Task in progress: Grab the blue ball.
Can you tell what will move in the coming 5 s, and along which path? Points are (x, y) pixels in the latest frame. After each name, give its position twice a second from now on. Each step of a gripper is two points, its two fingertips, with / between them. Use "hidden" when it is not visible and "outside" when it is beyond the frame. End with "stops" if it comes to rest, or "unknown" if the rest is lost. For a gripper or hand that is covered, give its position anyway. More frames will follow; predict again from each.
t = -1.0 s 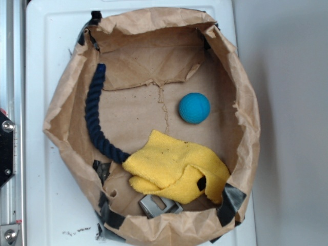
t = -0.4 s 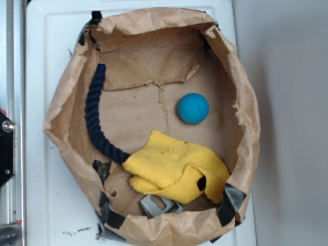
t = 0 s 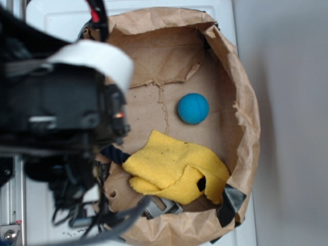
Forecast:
black robot gripper: (85, 159)/(85, 85) (135, 146)/(135, 82) (186, 132)/(186, 79) (199, 131)/(199, 81) (195, 132)/(195, 84) (181, 132)/(181, 83) (179, 132)/(179, 81) (191, 131)/(191, 81) (206, 130)/(206, 81) (200, 124)/(200, 87) (201, 127)/(201, 84)

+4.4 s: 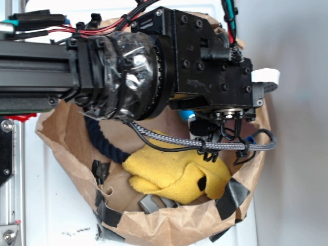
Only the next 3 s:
black robot gripper: (200, 124)/(200, 87) (201, 126)/(201, 85) (202, 128)/(202, 82) (203, 130)/(203, 81) (203, 131)/(203, 83) (201, 122)/(200, 89) (194, 128)/(193, 97)

